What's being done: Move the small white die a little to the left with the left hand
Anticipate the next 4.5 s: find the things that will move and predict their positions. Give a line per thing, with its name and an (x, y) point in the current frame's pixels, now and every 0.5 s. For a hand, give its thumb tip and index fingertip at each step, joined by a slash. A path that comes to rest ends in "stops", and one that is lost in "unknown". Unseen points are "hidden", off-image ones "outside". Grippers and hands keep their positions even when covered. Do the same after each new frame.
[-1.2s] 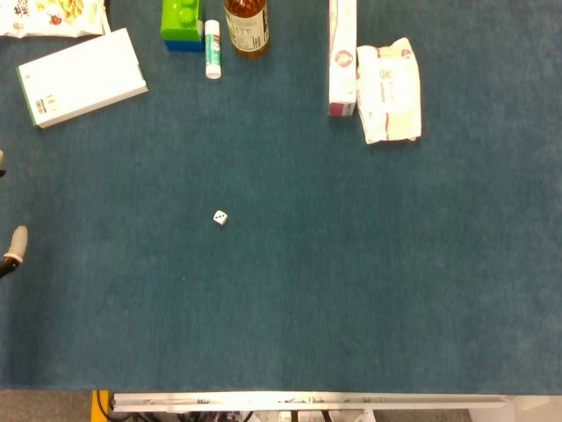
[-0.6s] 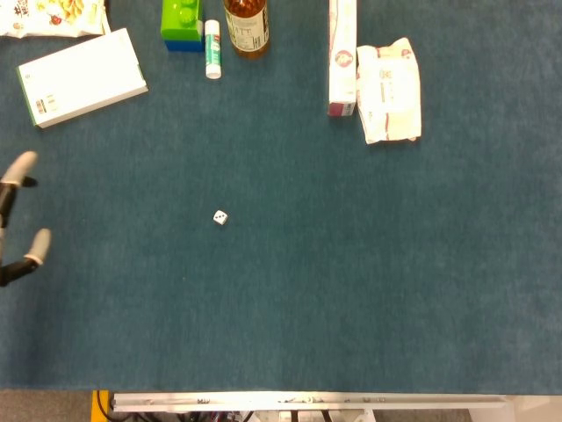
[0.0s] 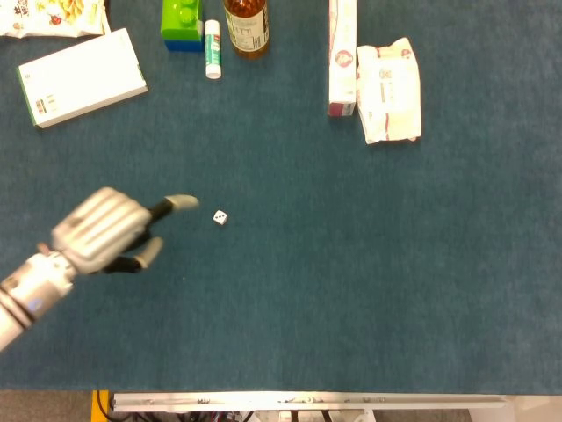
small white die: (220, 217) (220, 217) (220, 217) (214, 214) (198, 208) (189, 205) (189, 205) (180, 201) (175, 200) (175, 200)
left robot hand: (158, 240)/(196, 203) (201, 244)/(240, 227) (208, 242)/(242, 228) (195, 234)/(226, 219) (175, 227)/(206, 212) (165, 224)/(197, 211) (174, 226)/(205, 212) (158, 219)/(187, 205) (148, 211)/(178, 193) (95, 186)/(108, 125)

